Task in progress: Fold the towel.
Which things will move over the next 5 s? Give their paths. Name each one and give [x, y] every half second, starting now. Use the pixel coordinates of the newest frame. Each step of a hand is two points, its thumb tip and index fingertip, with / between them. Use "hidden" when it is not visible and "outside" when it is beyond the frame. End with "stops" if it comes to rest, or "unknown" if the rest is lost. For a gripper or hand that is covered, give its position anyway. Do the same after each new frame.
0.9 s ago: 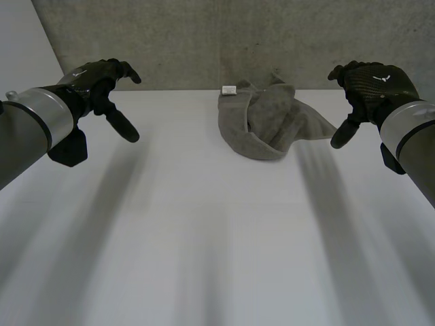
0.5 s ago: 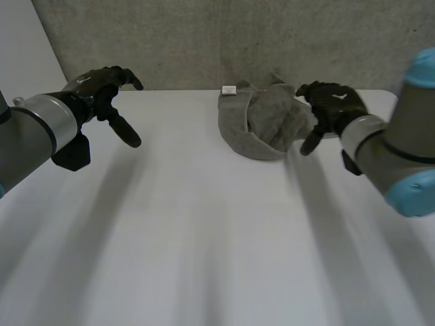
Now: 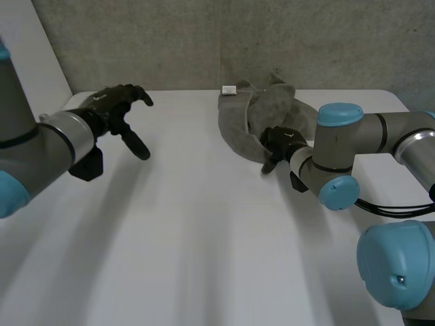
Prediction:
gray towel: [268, 122] [260, 168] [261, 193] [267, 204] [264, 204] [259, 203] [255, 205] [248, 202] [237, 180] [236, 179] [220, 113]
left robot hand: [146, 157]/[151, 104] [167, 173]/[178, 119] [187, 199]/[210, 148] [207, 229]/[244, 185] [193, 231]/[222, 201] [171, 225]/[187, 211] [154, 224]/[163, 218] [136, 201]/[144, 196] [124, 165]/[132, 159] [127, 138]/[135, 131] [115, 67]/[125, 61]
right robot hand: [264, 171]/[262, 143] [243, 234]/[228, 213] [244, 272]/[225, 255] [261, 293]/[243, 279] [264, 288]/[247, 275] [263, 277]/[248, 263] [271, 284]/[245, 253] [272, 280]/[248, 242] [288, 207]/[271, 176] [295, 151]/[280, 137] [282, 99]/[260, 82]

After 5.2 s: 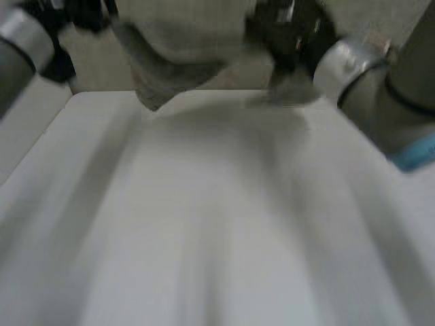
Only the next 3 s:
gray towel: [207, 64] [224, 180] [224, 182] [226, 177] [226, 178] [226, 179] [225, 181]
left robot hand: [104, 24]/[115, 18] [124, 200]/[131, 194] [112, 195]/[120, 190] [133, 205]/[140, 184] [144, 229]/[157, 207] [123, 217]/[130, 203] [116, 204]/[122, 194]
right robot hand: [276, 68]/[249, 44] [289, 224]/[265, 200] [320, 249]/[300, 209] [337, 206]/[328, 190] [338, 209]/[329, 192] [337, 213]/[328, 197] [338, 222]/[328, 207]

